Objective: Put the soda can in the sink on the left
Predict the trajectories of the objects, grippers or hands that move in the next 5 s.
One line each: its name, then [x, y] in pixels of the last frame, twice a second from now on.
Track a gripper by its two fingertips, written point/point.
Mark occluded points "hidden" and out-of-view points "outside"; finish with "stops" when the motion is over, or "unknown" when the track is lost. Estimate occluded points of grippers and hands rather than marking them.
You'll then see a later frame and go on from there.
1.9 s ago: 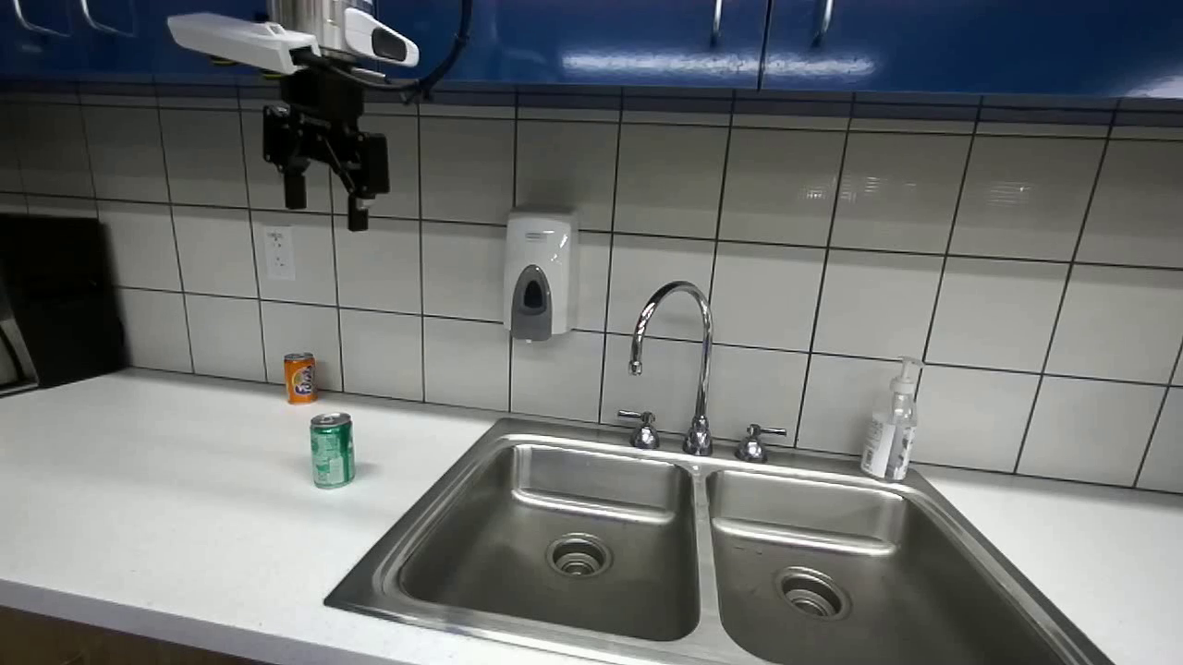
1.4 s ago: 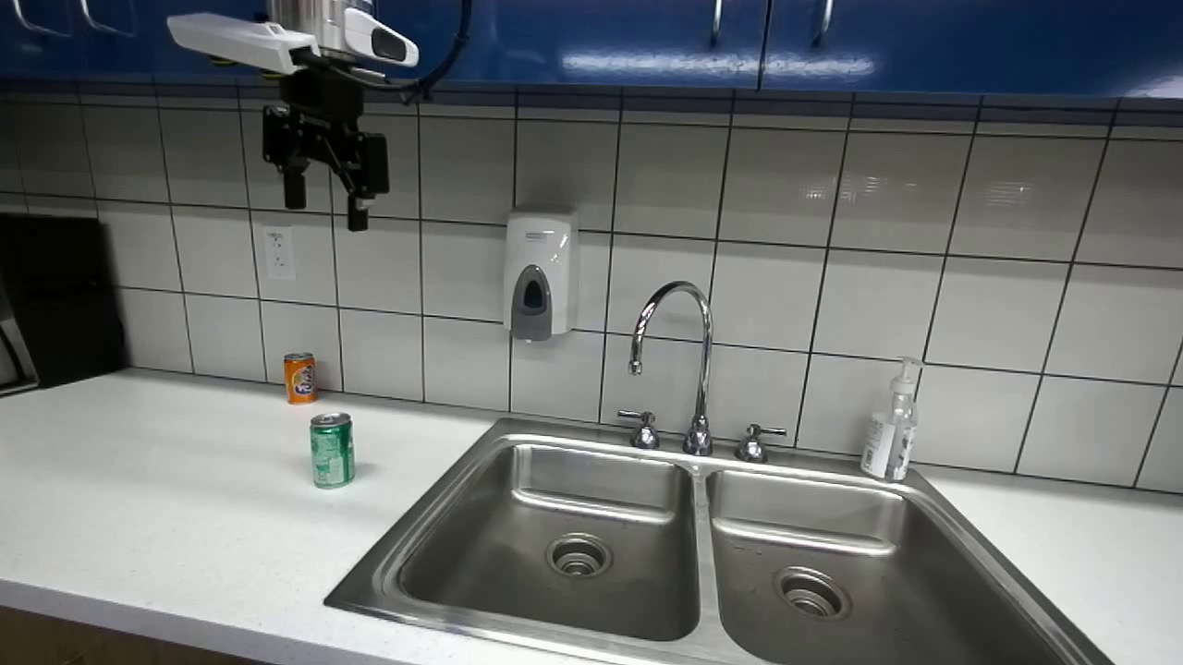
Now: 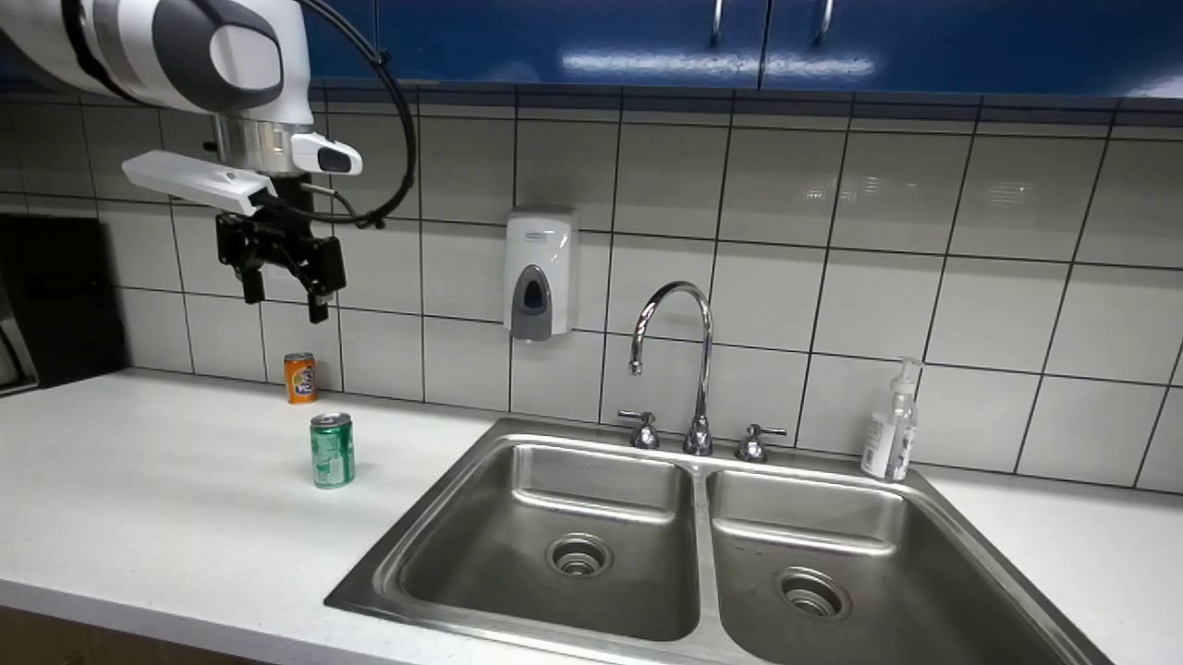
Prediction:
green soda can: [333, 451] [333, 451] [333, 451] [333, 451] [333, 451] [333, 451] [333, 451] [333, 451] [331, 449] [334, 437] [338, 422]
gripper: [319, 318]/[257, 302] [322, 352]/[261, 337] [319, 383]/[260, 369] [327, 406]/[267, 396] [337, 417]/[277, 408] [341, 425]/[284, 417] [346, 434]/[289, 427] [347, 441]/[292, 434] [341, 446]/[305, 441] [341, 445]/[306, 440] [346, 424]/[311, 419]

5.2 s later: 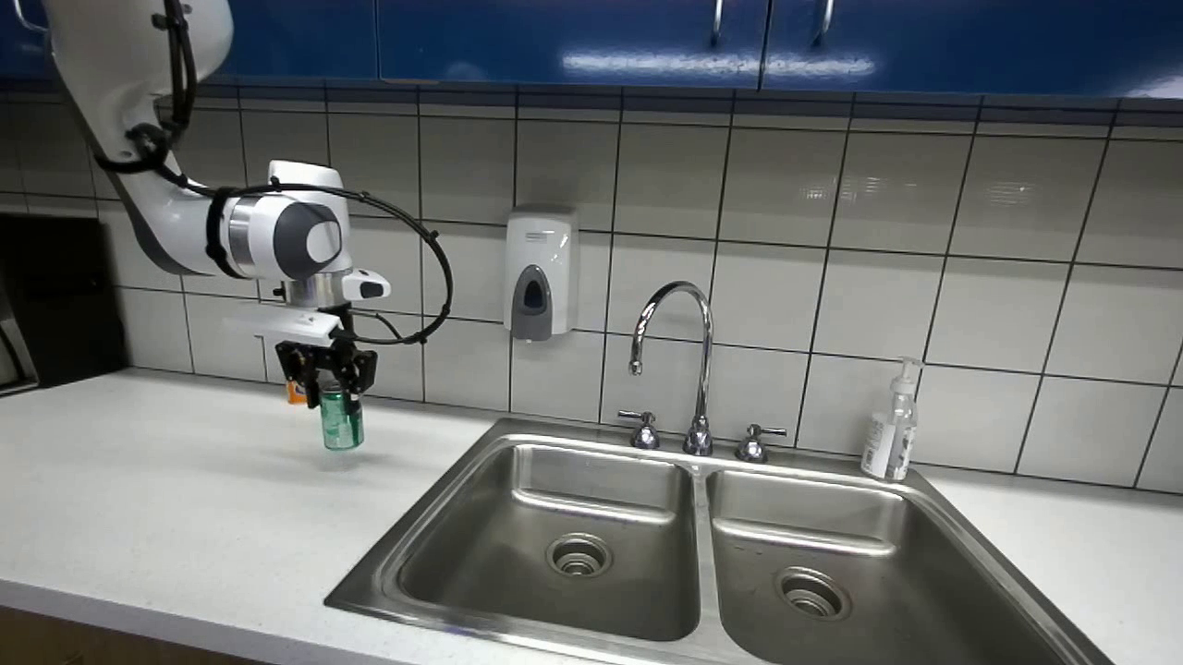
green soda can: [340, 416] [359, 399] [392, 393] [439, 400] [484, 411] [509, 429] [526, 456] [537, 491] [545, 525] [544, 556] [545, 580]
gripper: [350, 412]/[315, 407] [368, 393]/[333, 389] [399, 389]/[365, 383] [446, 396]/[413, 389] [495, 406]/[461, 398] [520, 423]/[484, 415] [540, 451]/[503, 443] [555, 486]/[517, 477] [558, 521]/[520, 512] [559, 551]/[520, 541] [559, 580]/[519, 570]

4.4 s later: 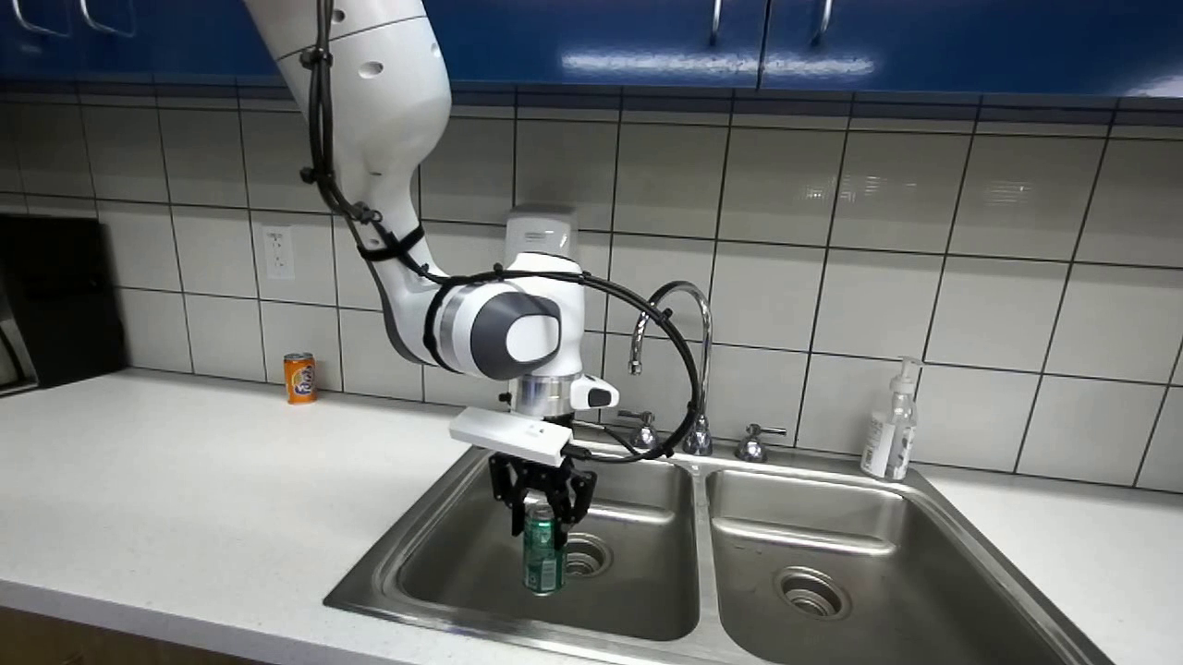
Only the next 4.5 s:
green soda can: [543, 550] [545, 576] [543, 593] [542, 606] stops
gripper: [558, 546]/[520, 536] [560, 573]/[520, 563] [556, 606]/[516, 594] [558, 610]/[518, 598] [566, 608]/[511, 592] [578, 592]/[515, 576] [575, 540]/[515, 528] [554, 480]/[495, 474] [507, 454]/[447, 449] [456, 448]/[391, 441]

